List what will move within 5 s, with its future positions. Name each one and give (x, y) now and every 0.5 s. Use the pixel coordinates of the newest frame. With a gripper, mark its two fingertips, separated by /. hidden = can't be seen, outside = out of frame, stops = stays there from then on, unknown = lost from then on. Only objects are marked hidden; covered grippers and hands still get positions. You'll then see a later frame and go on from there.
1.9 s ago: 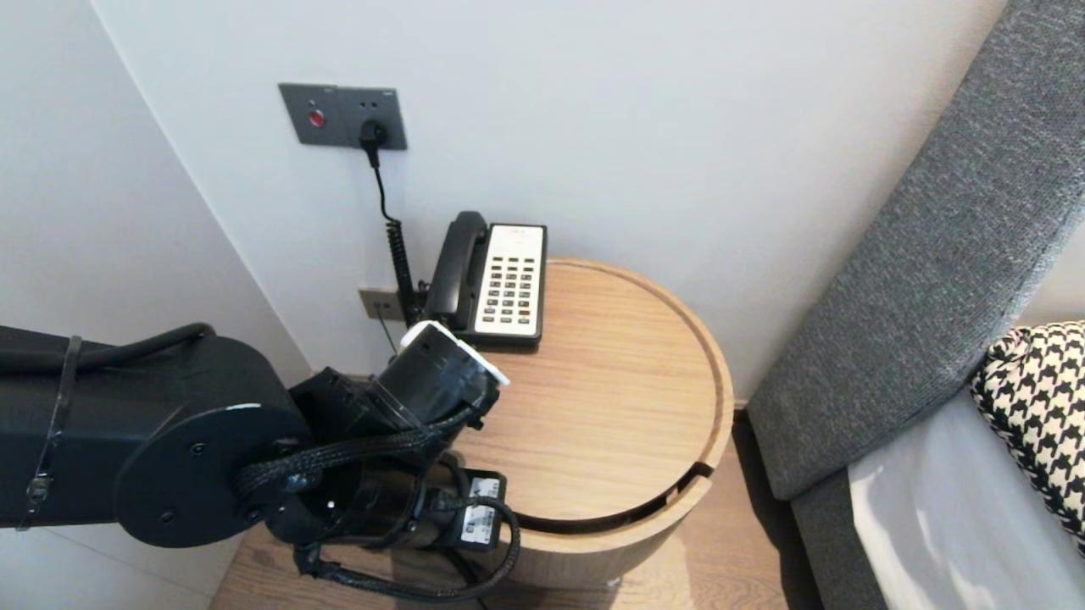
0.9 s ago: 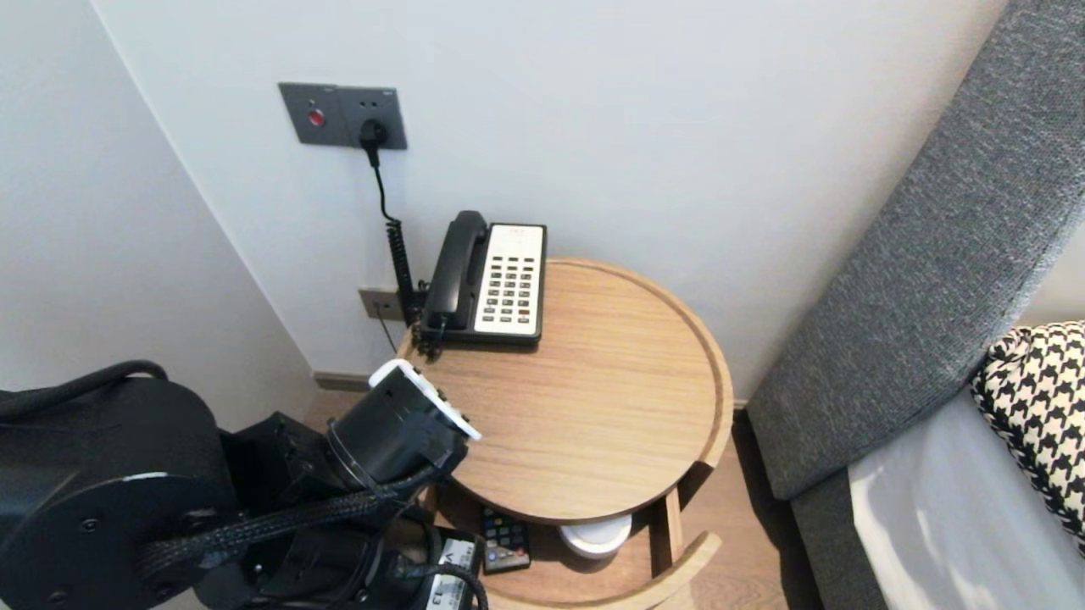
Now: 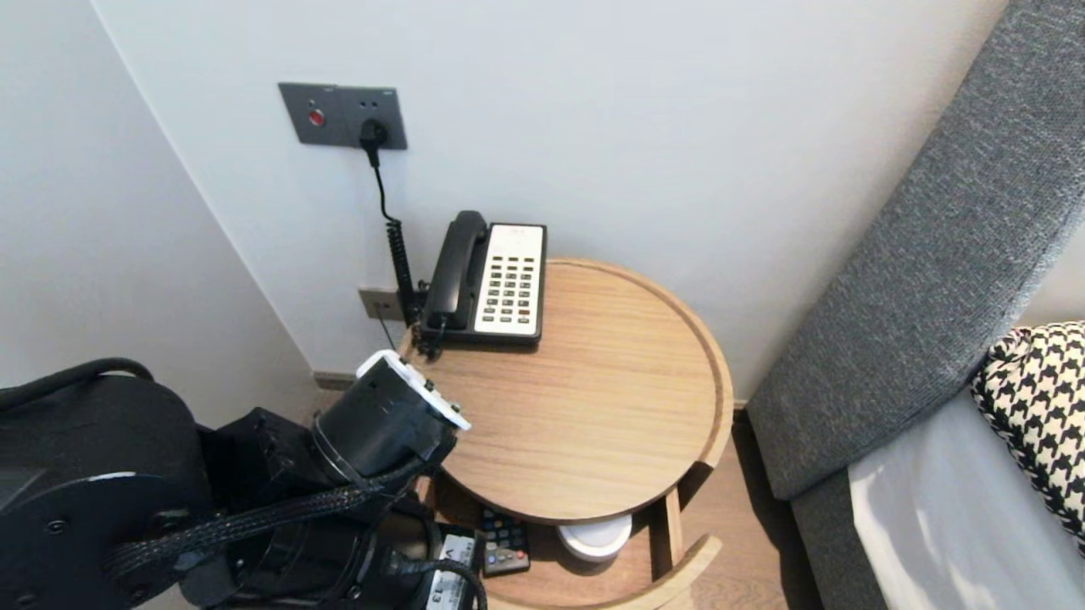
wooden drawer with curved front: (556, 508) (556, 509) (553, 519) (549, 534) (545, 559) (542, 575) (539, 589) (537, 598) stops
black remote control: (500, 505) (500, 506) (499, 514) (497, 528) (492, 549) (489, 565) (486, 579) (485, 588) (485, 591) hidden hidden
round white container: (595, 522) (595, 523) (594, 532) (593, 546) (592, 570) (591, 586) (590, 602) stops
robot's left gripper: (464, 575)/(466, 575) (472, 569)/(474, 570) (471, 583)/(473, 583) (475, 608)/(477, 608) outside outside outside outside outside (437, 608)/(439, 608) (436, 592)/(438, 592)

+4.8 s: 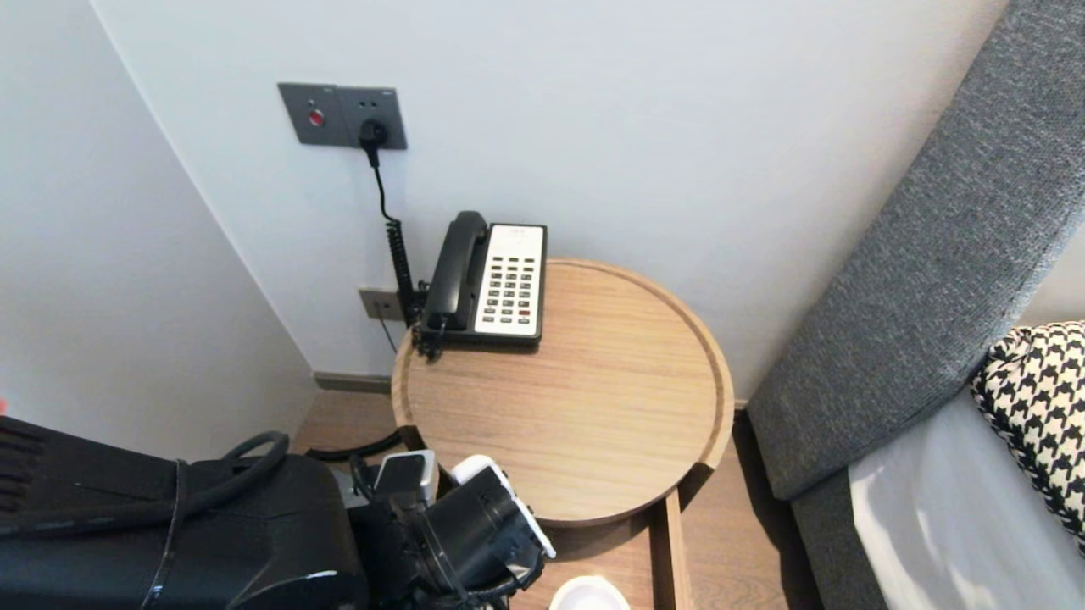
robot's left gripper: (432, 599)/(434, 599) (433, 593)/(435, 593) outside (419, 596)/(421, 596) (438, 603)/(440, 603) outside outside outside outside outside outside

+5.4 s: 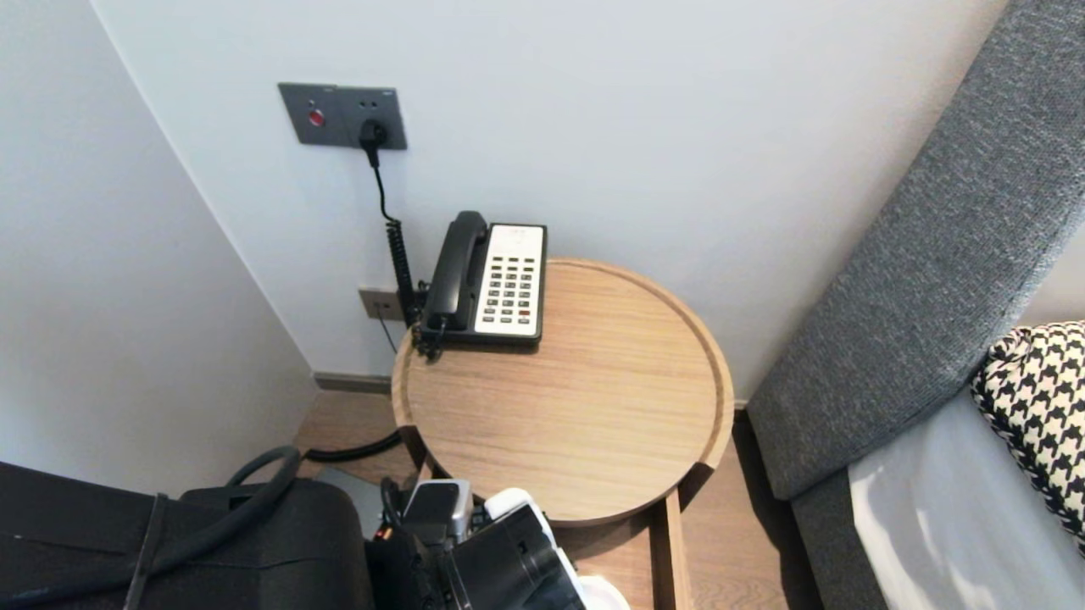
robot's left gripper: outside outside outside outside outside outside outside outside outside (443, 602)/(484, 597) (442, 591)/(520, 575)

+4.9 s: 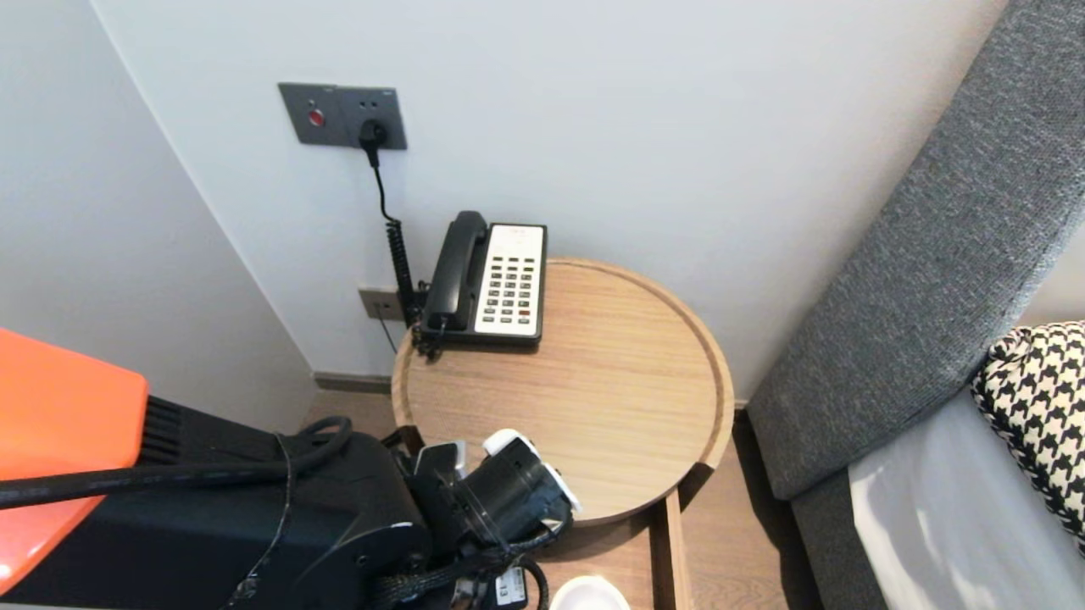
robot's left gripper: (438, 593)/(514, 578) (444, 593)/(532, 573) (434, 591)/(526, 568) (433, 592)/(527, 570) (447, 592)/(515, 576) (463, 586)/(508, 576) (465, 583)/(511, 574) (475, 601)/(523, 591) (463, 603)/(511, 589) (470, 606)/(518, 590) (472, 599)/(521, 580)

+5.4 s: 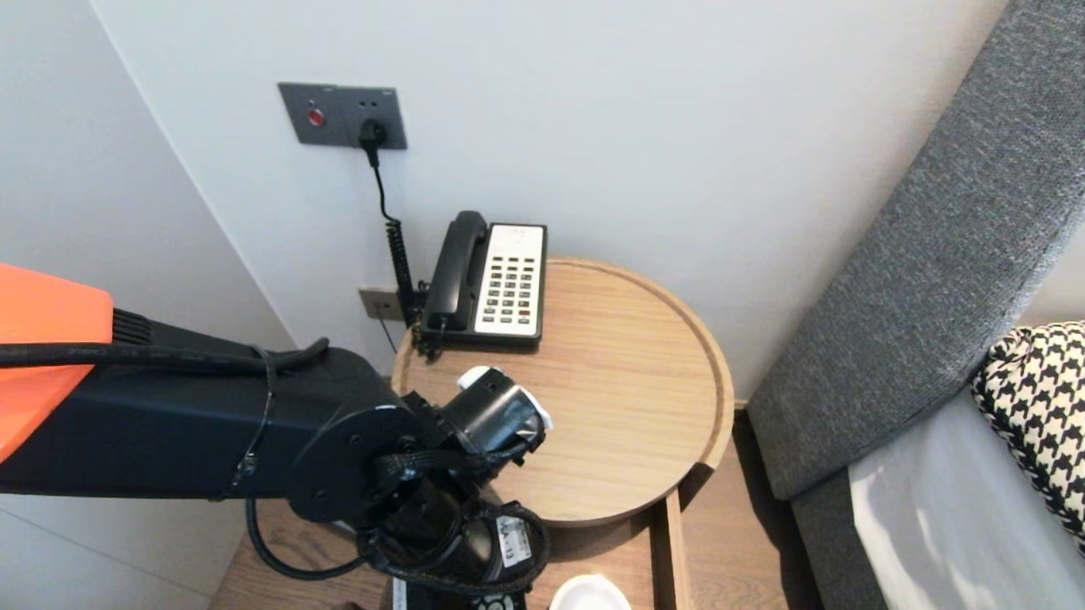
black remote control: (493, 591) (479, 600) (461, 607) (426, 602) (404, 543) (431, 452) (453, 444) (474, 435) (486, 429) stops
robot's left gripper: outside/(525, 590) outside outside outside (384, 534)/(438, 515) (419, 451)/(465, 434) (444, 437)/(489, 421) (463, 444)/(505, 430) (465, 431)/(507, 417) stops

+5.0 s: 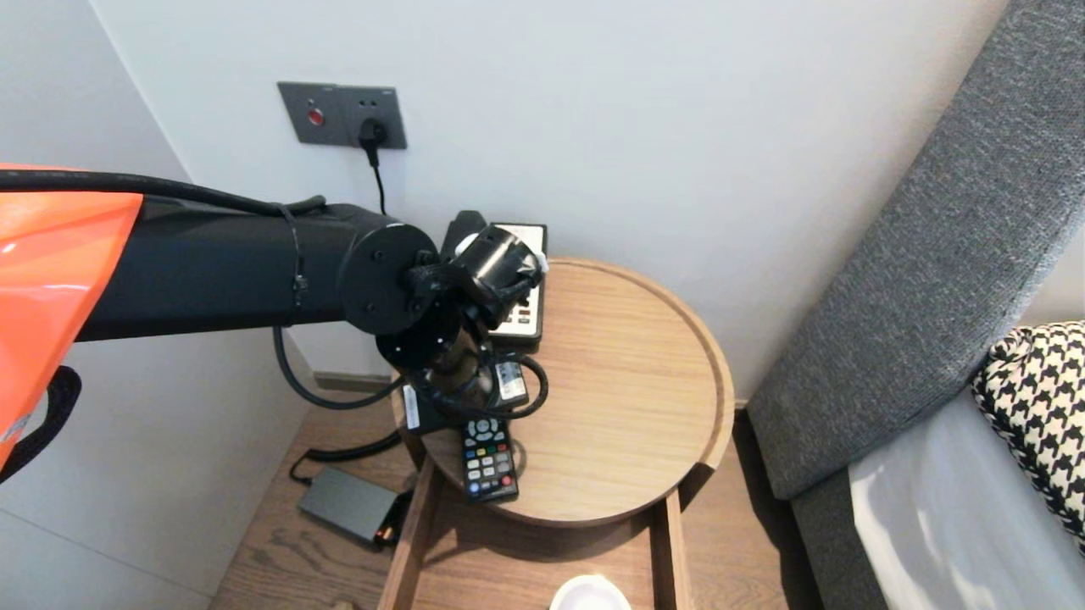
robot's left gripper: (465, 424)/(507, 412) (467, 427)/(509, 415) (457, 427)/(522, 409) (428, 431)/(517, 405) (360, 471)/(442, 442) (337, 525)/(339, 524) (332, 562)/(335, 561) outside outside outside outside

